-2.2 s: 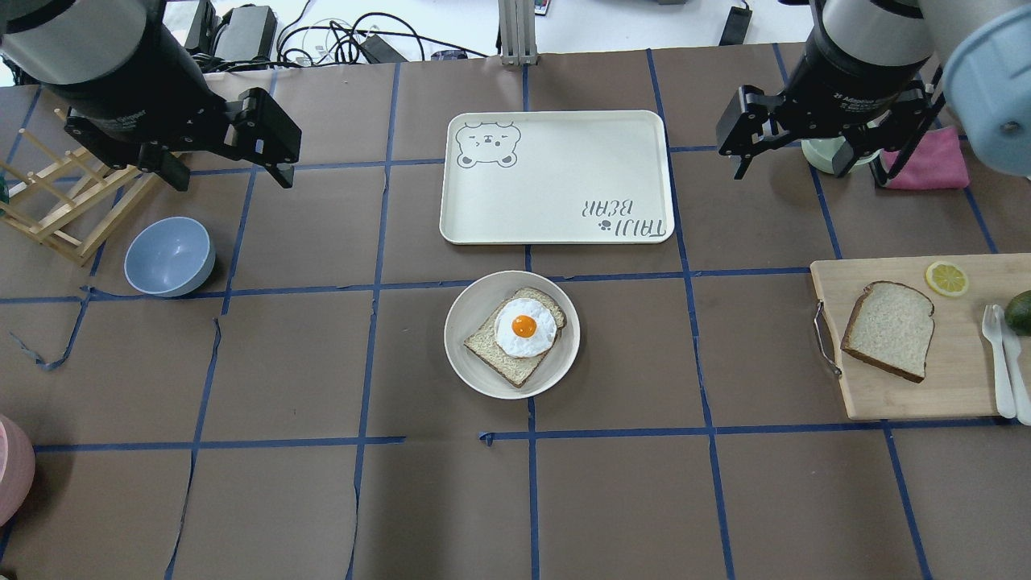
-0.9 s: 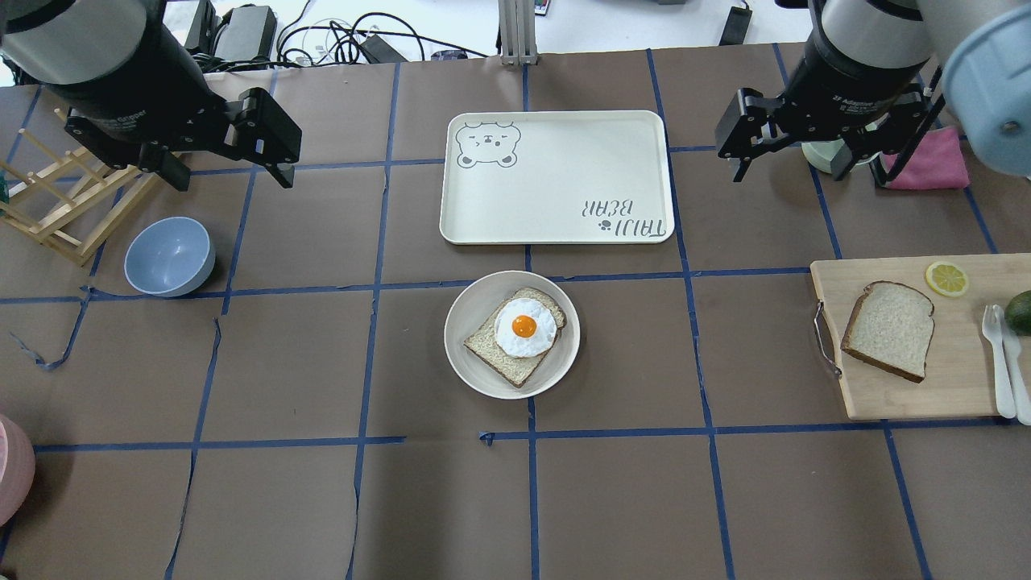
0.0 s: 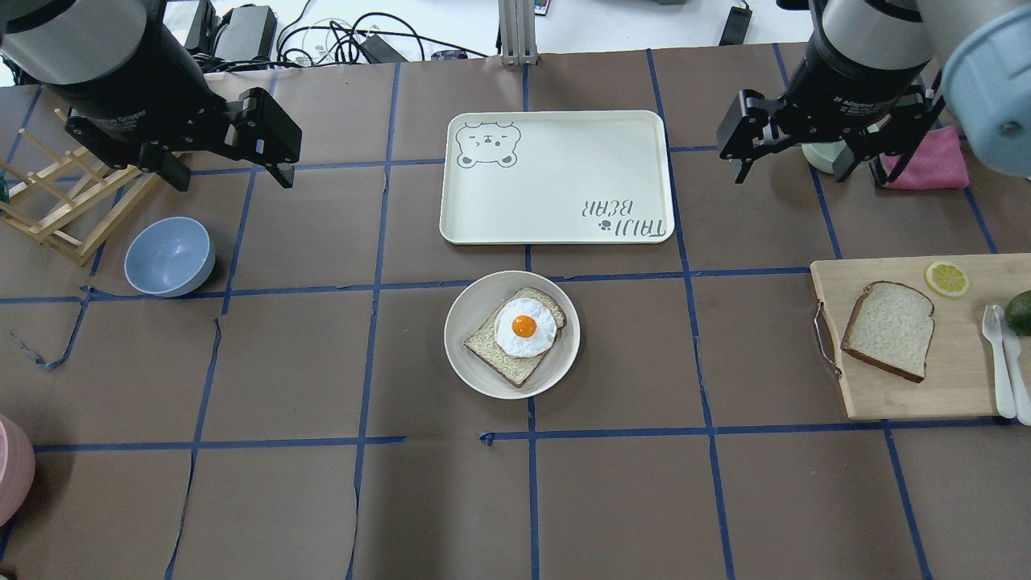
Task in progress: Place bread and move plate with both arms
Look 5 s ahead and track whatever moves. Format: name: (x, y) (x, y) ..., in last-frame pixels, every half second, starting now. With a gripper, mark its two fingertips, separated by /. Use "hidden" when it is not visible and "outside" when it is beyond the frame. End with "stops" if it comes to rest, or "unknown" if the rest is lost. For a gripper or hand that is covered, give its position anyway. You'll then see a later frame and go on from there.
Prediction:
robot's right gripper: (744, 173)/(838, 173) (743, 173)/(837, 173) (743, 174)/(836, 173) (744, 174)/(837, 173) (744, 174)/(838, 172) (744, 174)/(838, 173) (746, 175)/(840, 173) (770, 181)/(862, 178) (792, 179)/(876, 182) (806, 257)/(882, 267) (826, 301)/(889, 312)

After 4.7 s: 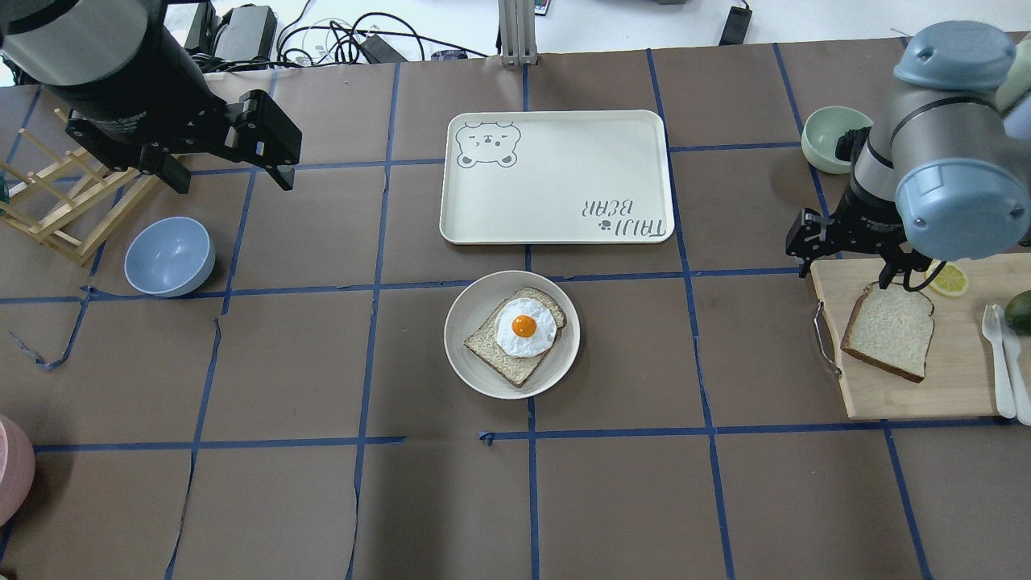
plain bread slice: (889, 330) (889, 330) (889, 330) (889, 330) (889, 330) (889, 330) (888, 330) (888, 329) (884, 325) (854, 306) (755, 292)
robot's right gripper: (812, 276)/(885, 287) (832, 305)/(890, 316) (833, 305)/(886, 316) (837, 310)/(877, 318) (839, 311)/(876, 319) (847, 312)/(883, 319) (852, 316)/(874, 321) (860, 317)/(864, 318) (867, 310)/(871, 311) (854, 276)/(856, 276) (760, 251)/(761, 251)

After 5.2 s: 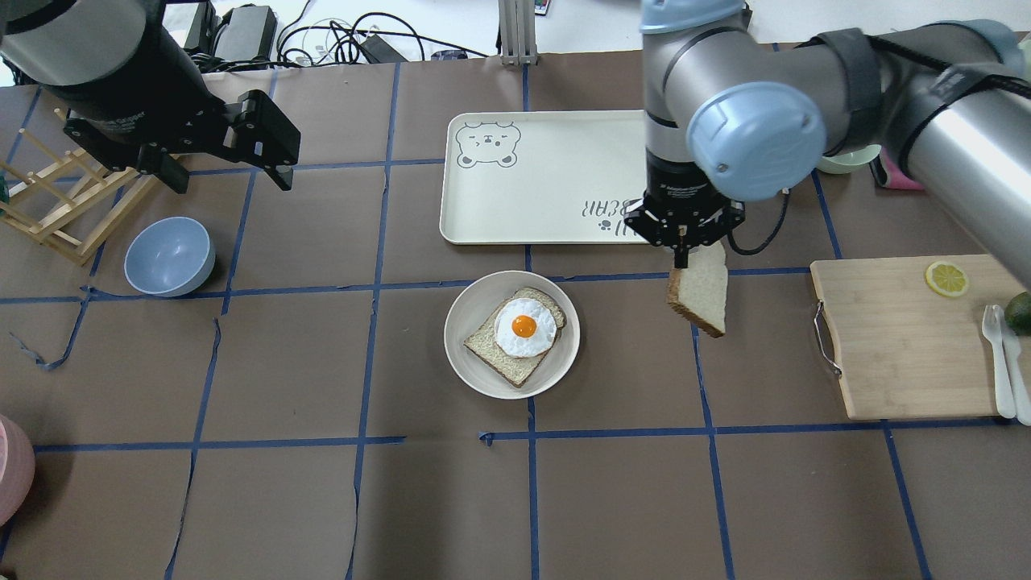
plain bread slice: (698, 288) (625, 316) (533, 353) (523, 358) (513, 346) stops
robot's left gripper: (189, 185)/(285, 181) (189, 185)/(285, 181) (190, 185)/(285, 181) (190, 185)/(285, 181) (190, 185)/(285, 181) (190, 185)/(285, 181) (196, 190)/(290, 187) (230, 211)/(317, 206) (300, 267)/(375, 255) (375, 322)/(439, 310) (411, 355)/(467, 340)
robot's right gripper: (691, 261)/(693, 261) (571, 303)/(572, 303) (515, 332)/(516, 332) (502, 339)/(503, 340) (490, 328)/(494, 329) (473, 294)/(526, 308) (529, 238)/(597, 244) (618, 209)/(694, 206) (655, 201)/(737, 197) (656, 189)/(739, 185) (657, 187)/(741, 183)

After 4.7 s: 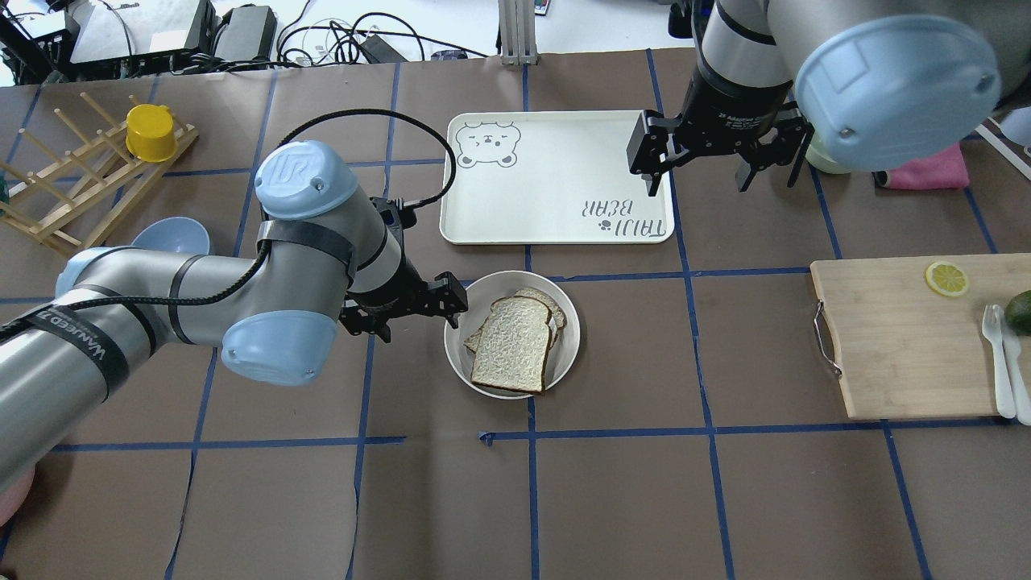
plain bread slice: (512, 345) (512, 345) (512, 345) (510, 346) (509, 343) (517, 318) (521, 265) (524, 196) (531, 161) (536, 163) (541, 167)
round white plate: (512, 333) (512, 333) (512, 333) (511, 335) (510, 333) (516, 307) (519, 255) (520, 189) (527, 154) (536, 158) (539, 163)
bread slice with fried egg: (515, 337) (515, 337) (515, 337) (514, 338) (513, 335) (519, 309) (523, 258) (524, 193) (531, 160) (538, 163) (542, 167)
robot's left gripper: (393, 337)/(454, 323) (415, 358)/(468, 344) (430, 361)/(460, 353) (438, 357)/(458, 352) (447, 348)/(449, 348) (453, 323)/(455, 322) (453, 276)/(455, 275) (457, 210)/(459, 209) (468, 171)/(470, 170) (478, 177)/(479, 176) (486, 188)/(495, 183)

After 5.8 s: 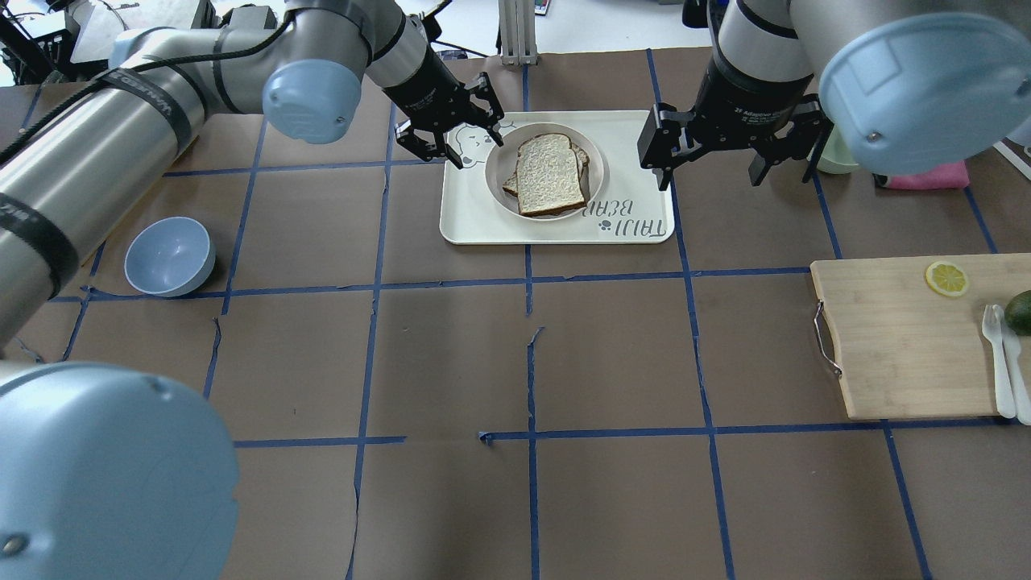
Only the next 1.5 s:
robot's left gripper: (448, 156)/(488, 134) (358, 153)/(432, 134) (300, 190)/(381, 184) (268, 194)/(355, 190)
robot's right gripper: (667, 181)/(753, 177) (668, 183)/(754, 179) (682, 212)/(769, 202) (715, 215)/(803, 203)

